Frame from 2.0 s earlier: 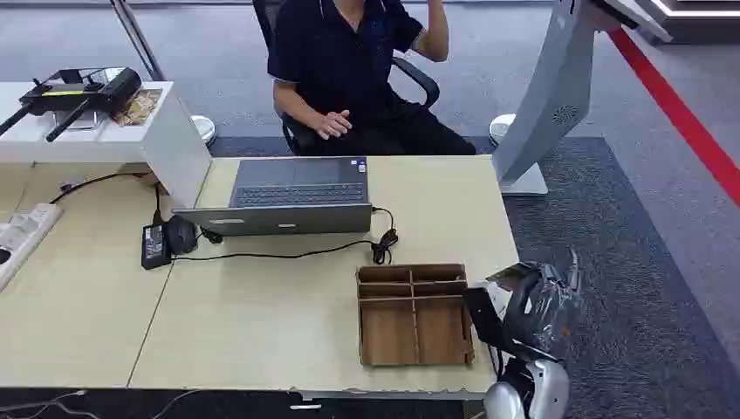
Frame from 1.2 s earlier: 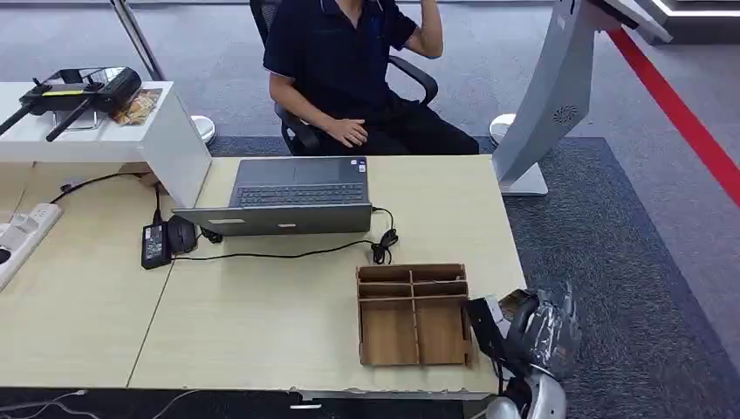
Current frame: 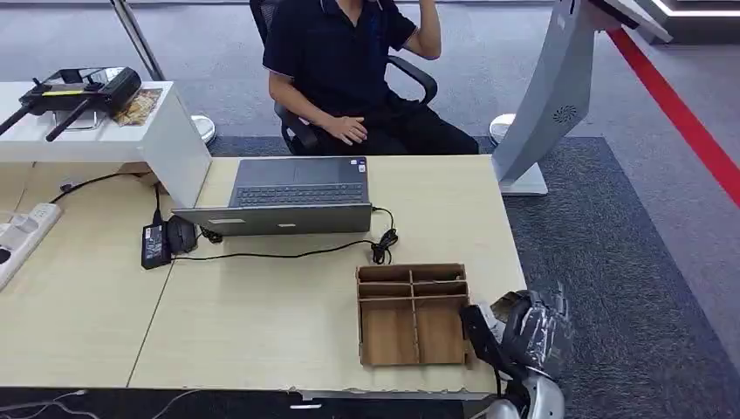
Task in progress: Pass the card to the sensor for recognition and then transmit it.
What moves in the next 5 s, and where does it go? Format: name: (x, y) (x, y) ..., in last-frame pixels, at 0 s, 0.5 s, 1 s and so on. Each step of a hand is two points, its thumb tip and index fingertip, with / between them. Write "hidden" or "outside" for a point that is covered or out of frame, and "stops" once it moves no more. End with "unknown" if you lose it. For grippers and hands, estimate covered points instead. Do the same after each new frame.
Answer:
small gold card: (509, 308) (515, 289) (516, 272) (512, 256) (508, 244) (504, 231) (421, 98) (411, 108) (384, 127) (383, 157) hidden
robot hand: (526, 303)/(517, 294) (535, 287)/(526, 277) (538, 271)/(530, 260) (534, 257)/(525, 246) (528, 245)/(519, 234) (504, 242)/(533, 211) (484, 249)/(553, 203) (487, 245)/(549, 206) (475, 249)/(545, 202) stops
human hand on the left: (363, 118)/(367, 133) (391, 117)/(403, 125) (425, 145)/(438, 151) (471, 215)/(474, 228) (483, 241)/(484, 250) (480, 226)/(481, 234) (414, 106)/(414, 115) (348, 124)/(345, 136) (316, 147)/(308, 157) (324, 148)/(317, 157) (348, 140)/(342, 149)
human hand on the right: outside outside (446, 29)/(457, 29) (427, 97)/(433, 101) (421, 126)/(424, 132) (420, 126)/(423, 132) (412, 96)/(417, 105) (404, 109)/(399, 118) (384, 126)/(381, 136) (385, 154)/(385, 163) (388, 155)/(389, 164)

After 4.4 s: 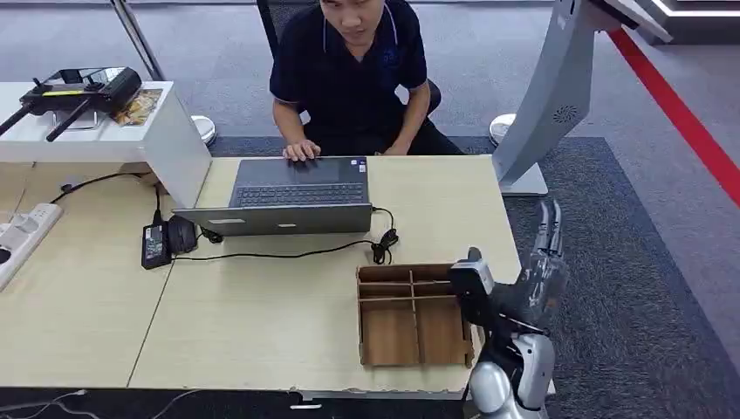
small gold card: (383, 157) hidden hidden hidden hidden hidden hidden hidden (417, 164) stops
robot hand: (474, 249)/(543, 200) (474, 248)/(542, 200) (475, 246)/(540, 199) (476, 245)/(536, 200) (476, 250)/(531, 206) (475, 260)/(529, 216) (465, 272)/(512, 227) (449, 284)/(488, 237) (432, 296)/(463, 247) (426, 302)/(455, 251) (426, 303)/(457, 251)
human hand on the left: (319, 149)/(312, 159) (344, 141)/(337, 150) (368, 134)/(363, 142) (387, 127)/(383, 135) stops
human hand on the right: (384, 154)/(384, 163) (387, 155)/(388, 164) (390, 156)/(393, 165) (393, 156)/(397, 166) (393, 156)/(397, 166) (393, 156)/(397, 166) (397, 158)/(401, 167) (404, 160)/(410, 170) (410, 162)/(418, 174) (412, 163)/(421, 176) (410, 163)/(422, 178)

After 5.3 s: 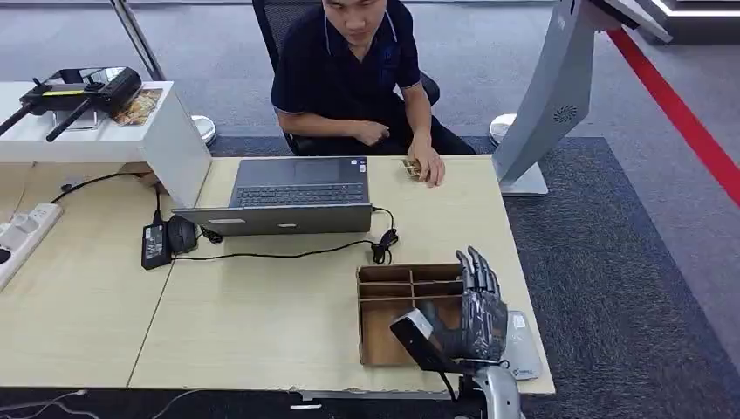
robot hand: (427, 303)/(458, 251) (432, 300)/(463, 248) (437, 296)/(469, 245) (441, 293)/(472, 243) (437, 293)/(468, 243) (433, 294)/(464, 243) (433, 294)/(463, 244) (436, 293)/(464, 244) stops

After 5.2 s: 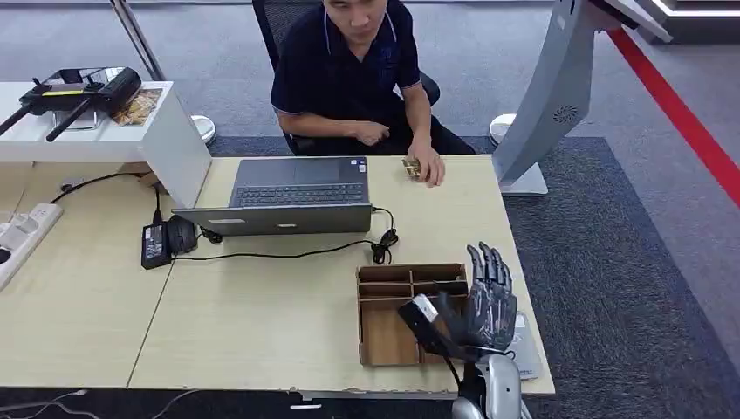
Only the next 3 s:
wooden desk organizer: (414, 315) (414, 315) (414, 315) (414, 315) (410, 322) (406, 328) (404, 332)
robot hand: (442, 293)/(469, 245) (447, 293)/(472, 248) (449, 293)/(471, 249) (452, 291)/(465, 264) (446, 292)/(457, 271) (440, 293)/(450, 277) (436, 294)/(445, 281)

